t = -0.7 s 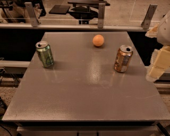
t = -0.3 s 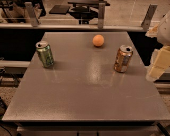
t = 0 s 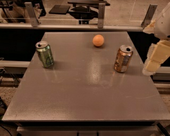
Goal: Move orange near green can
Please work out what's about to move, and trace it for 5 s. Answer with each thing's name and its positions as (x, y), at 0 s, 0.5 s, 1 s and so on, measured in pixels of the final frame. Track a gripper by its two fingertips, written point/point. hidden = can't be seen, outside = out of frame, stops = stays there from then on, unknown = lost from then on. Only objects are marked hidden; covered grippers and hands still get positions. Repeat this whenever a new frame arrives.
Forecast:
orange: (98, 40) (98, 40) (98, 40) (98, 40) (98, 40) (98, 41) (98, 41) (97, 42) (96, 42) (93, 42) (84, 43)
robot gripper: (147, 73)/(144, 31) (132, 59)/(135, 22) (116, 50)/(122, 20) (103, 45)/(111, 22) (99, 46)/(105, 27) (97, 46)/(101, 31) (96, 45)/(99, 34) (95, 45)/(98, 37) (94, 44)/(97, 38) (91, 44)/(94, 38) (83, 47)/(85, 40)

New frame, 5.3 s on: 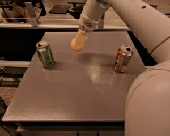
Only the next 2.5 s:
orange: (77, 45) (69, 48) (65, 52) (64, 55) stops
robot gripper: (76, 49)/(79, 41) (69, 52)/(70, 44) (64, 56)/(66, 48) (64, 58)/(65, 51) (64, 61)/(66, 49) (64, 63)/(66, 46)

